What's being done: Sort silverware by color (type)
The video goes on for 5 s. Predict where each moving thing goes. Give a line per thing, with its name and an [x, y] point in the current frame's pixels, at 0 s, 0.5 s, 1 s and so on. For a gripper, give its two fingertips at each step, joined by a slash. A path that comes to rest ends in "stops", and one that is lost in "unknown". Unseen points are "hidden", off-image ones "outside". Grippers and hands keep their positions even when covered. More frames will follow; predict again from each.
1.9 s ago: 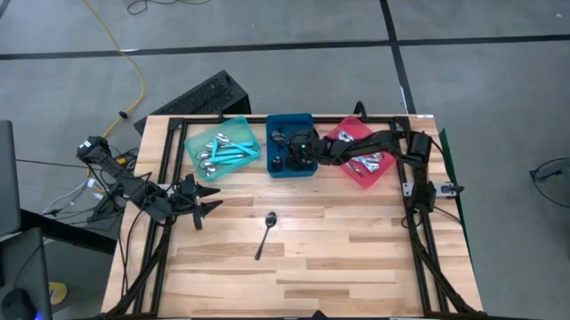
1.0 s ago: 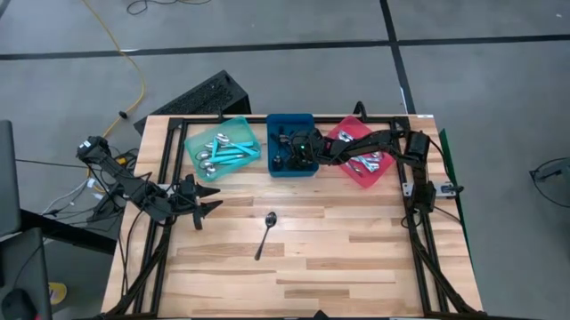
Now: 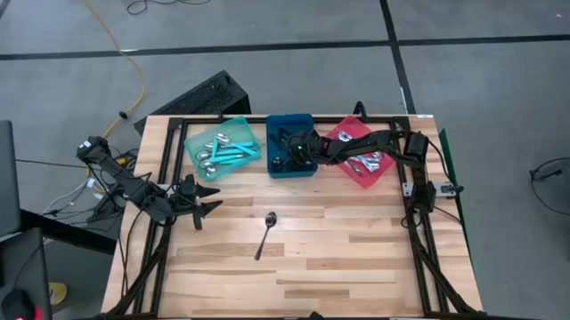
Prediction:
black spoon: [265, 234] [265, 234] [265, 234] [265, 234] [265, 234] [265, 235] [262, 238] [264, 230] [269, 215] [282, 217] [288, 223]
robot's right gripper: [287, 152]/[290, 148] [274, 145]/[277, 138] [263, 202]/[261, 194] [265, 219]/[266, 212] [268, 220]/[272, 208] [270, 221]/[273, 210] [270, 226]/[272, 218] [272, 221]/[273, 217] [288, 220]/[291, 216] [304, 228]/[307, 222] [306, 229]/[309, 218]

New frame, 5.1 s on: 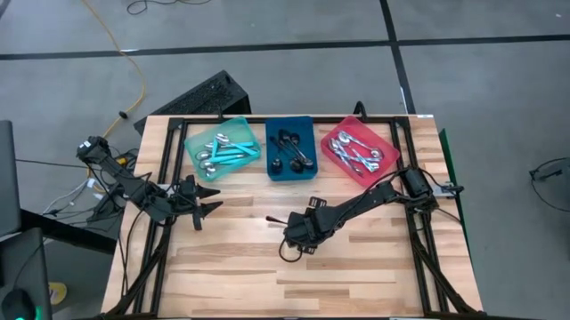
black spoon: [289, 224] [292, 220] [291, 219] [291, 219] [291, 219] [291, 219] [291, 219] [290, 219] [288, 216] [285, 208] [280, 190]
robot's right gripper: [306, 229]/[309, 218] [305, 232]/[308, 220] [292, 221]/[298, 210] [288, 220]/[295, 210] [289, 224]/[295, 215] [292, 225]/[298, 216] [295, 221]/[296, 220] [295, 222]/[296, 222] [291, 218]/[291, 217] [288, 214]/[288, 214] [283, 196]/[284, 195]

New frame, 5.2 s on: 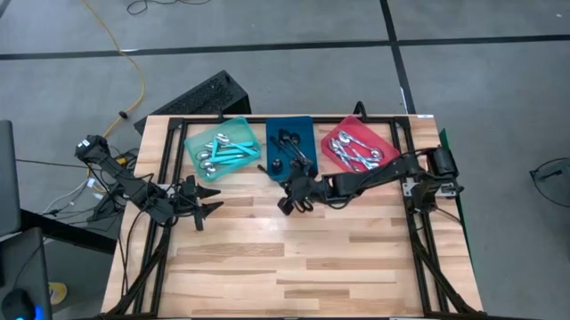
black spoon: [278, 180] [280, 159] [285, 145] [290, 138] [295, 136] [294, 137] [293, 140] stops
robot's right gripper: [281, 186]/[281, 185] [280, 165]/[281, 165] [286, 148]/[287, 148] [294, 140]/[294, 140] [299, 138]/[300, 138] [300, 142]/[301, 142] [299, 137]/[300, 137] [298, 150]/[298, 150] [296, 147]/[296, 146] [295, 151]/[296, 150] [293, 152]/[293, 152]

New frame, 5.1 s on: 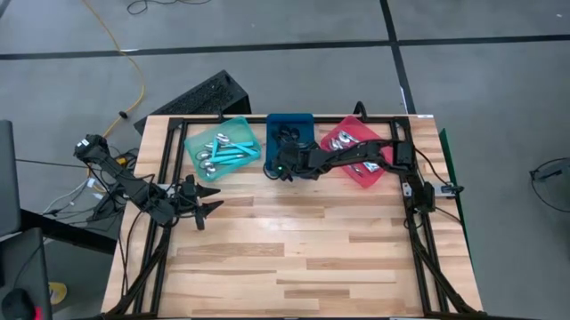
robot's right gripper: [293, 152]/[293, 152] [288, 158]/[289, 158] [287, 156]/[287, 156] [287, 157]/[288, 157] [286, 160]/[288, 158] [290, 149]/[293, 145] [317, 141]/[320, 136] [340, 164]/[341, 157] [347, 173]/[348, 166] [362, 162]/[364, 156] [382, 161]/[381, 156]

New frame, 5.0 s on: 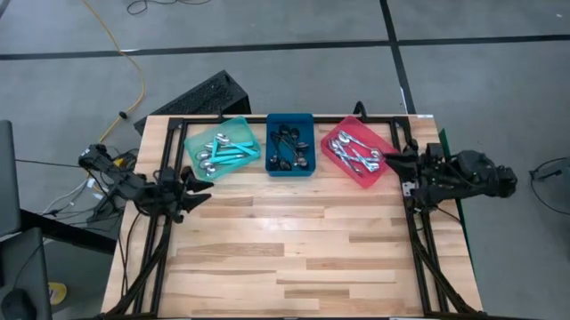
robot's left gripper: [215, 187]/[213, 196] [217, 188]/[216, 197] [218, 197]/[215, 207] [218, 196]/[216, 207] [218, 200]/[215, 211] [217, 191]/[217, 203] stops
robot's right gripper: [382, 161]/[381, 156] [375, 167]/[375, 162] [360, 178]/[360, 174] [355, 194]/[355, 188] stops

